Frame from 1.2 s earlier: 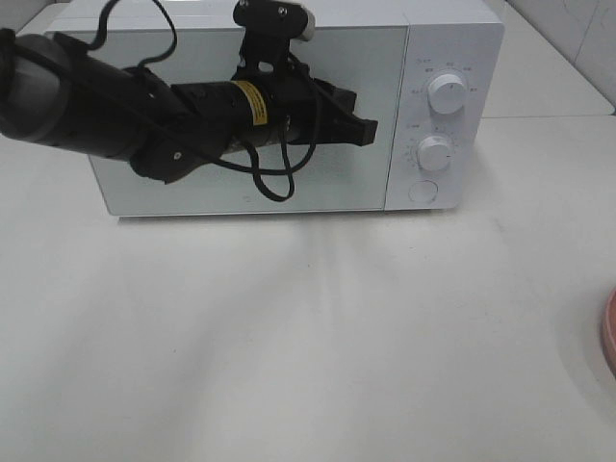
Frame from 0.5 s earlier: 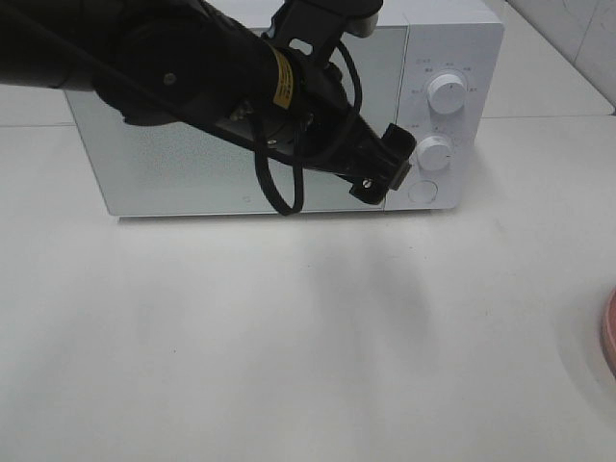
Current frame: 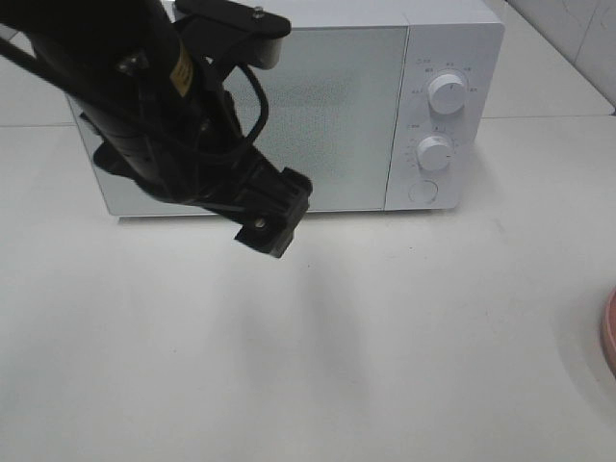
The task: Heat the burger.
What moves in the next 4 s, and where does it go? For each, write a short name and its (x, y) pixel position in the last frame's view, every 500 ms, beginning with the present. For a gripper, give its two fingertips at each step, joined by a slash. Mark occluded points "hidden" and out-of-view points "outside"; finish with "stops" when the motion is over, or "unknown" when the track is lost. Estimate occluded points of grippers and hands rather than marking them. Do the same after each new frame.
black gripper: (280, 252)/(304, 200) (139, 205)/(153, 175) (55, 176)/(62, 160) outside outside outside outside outside outside

